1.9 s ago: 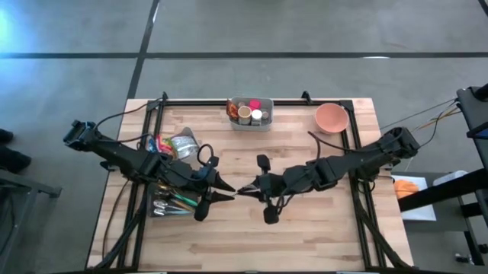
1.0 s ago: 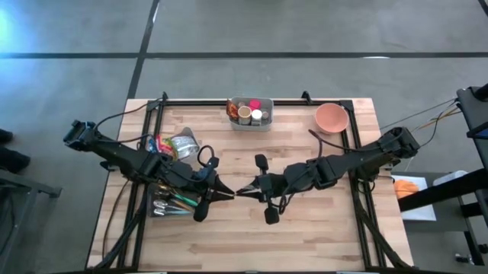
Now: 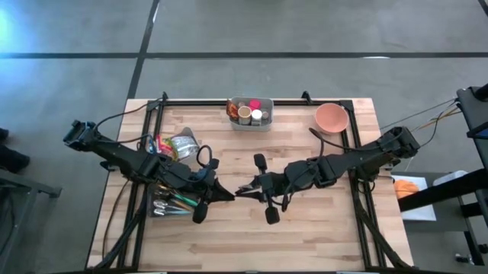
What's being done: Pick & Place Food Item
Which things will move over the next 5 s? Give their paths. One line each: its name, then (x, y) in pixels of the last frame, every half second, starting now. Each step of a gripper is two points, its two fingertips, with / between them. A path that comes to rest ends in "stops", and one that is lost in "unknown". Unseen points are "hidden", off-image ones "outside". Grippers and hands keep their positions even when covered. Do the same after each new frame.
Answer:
metal spoon: (239, 190) (238, 187) (237, 184) (236, 181) (230, 175) (224, 168) (220, 163) (213, 153) (201, 156) (186, 172) hidden
robot's left gripper: (235, 196)/(235, 196) (236, 195)/(236, 195) (236, 192)/(236, 192) (233, 188)/(233, 188) (220, 176)/(220, 176) (219, 176)/(219, 176) (218, 170)/(218, 170) (211, 161)/(211, 161) (201, 168)/(201, 168) (189, 179)/(190, 179) (180, 192)/(180, 192)
robot's right gripper: (236, 197)/(236, 197) (237, 199)/(236, 191) (236, 200)/(234, 189) (237, 189)/(237, 180) (255, 167)/(258, 159) stops

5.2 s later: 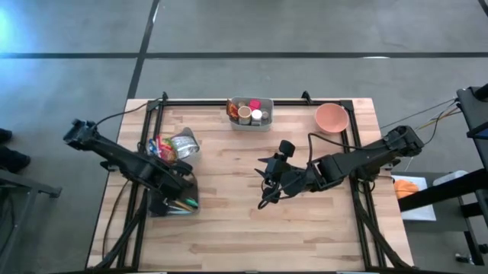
robot's left gripper: (180, 193)/(180, 193) (182, 198)/(182, 198) (185, 202)/(185, 202) (184, 205)/(184, 205) (183, 206)/(183, 206) (183, 207)/(183, 206) (182, 210)/(187, 202) (184, 207)/(194, 195) (187, 191)/(191, 188) (195, 170)/(196, 170) (207, 164)/(207, 164)

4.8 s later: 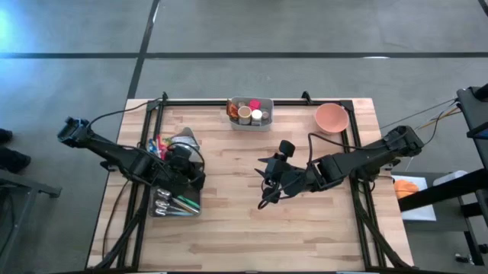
robot's left gripper: (202, 163)/(202, 163) (213, 165)/(213, 165) (209, 161)/(209, 161) (190, 158)/(190, 158) (184, 167)/(184, 167) (188, 171)/(188, 171) (191, 171)/(191, 171) (196, 175)/(196, 175) stops
robot's right gripper: (255, 168)/(258, 160) (255, 168)/(258, 161) (255, 168)/(258, 160) (259, 165)/(262, 157) (292, 161)/(294, 153) (309, 172)/(308, 164) (312, 176)/(311, 168) (312, 182)/(310, 175) stops

